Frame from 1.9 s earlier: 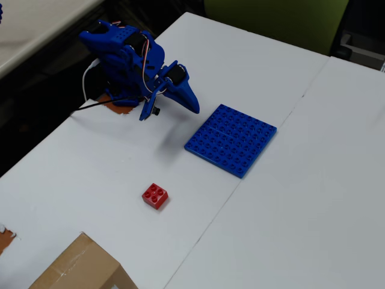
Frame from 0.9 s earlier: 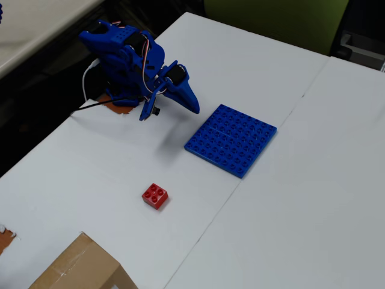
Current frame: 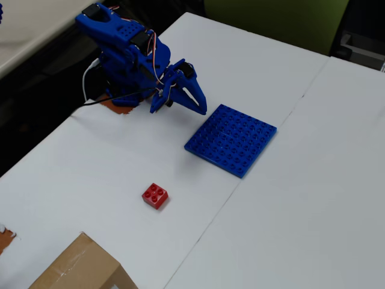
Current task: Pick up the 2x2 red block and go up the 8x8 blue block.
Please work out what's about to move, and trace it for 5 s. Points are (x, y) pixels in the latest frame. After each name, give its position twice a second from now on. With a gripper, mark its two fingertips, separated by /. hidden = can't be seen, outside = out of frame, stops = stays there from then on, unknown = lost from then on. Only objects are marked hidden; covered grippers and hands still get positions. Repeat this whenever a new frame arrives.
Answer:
gripper: (206, 116)/(206, 116) (200, 99)/(200, 99) (182, 120)/(185, 118) (165, 153)/(172, 147) (152, 181)/(159, 173) (145, 197)/(162, 178) (147, 203)/(167, 182) (149, 205)/(168, 183) (148, 206)/(165, 187) stops

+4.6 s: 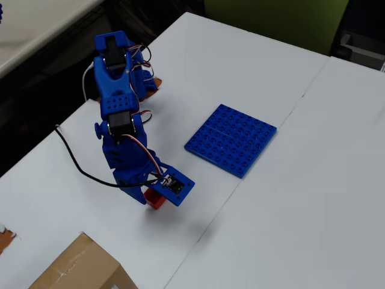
red 2x2 block: (155, 196) (155, 197) (155, 198) (156, 198) (158, 190) (172, 150) (200, 106) (220, 99) (227, 97) (229, 99) (228, 100)
gripper: (146, 204)/(162, 184) (147, 205)/(164, 186) (148, 206)/(165, 188) (149, 207)/(160, 195) (152, 203)/(161, 191) (173, 155)/(176, 143) (206, 105)/(199, 98) (228, 97)/(216, 92) (236, 100)/(224, 95) stops

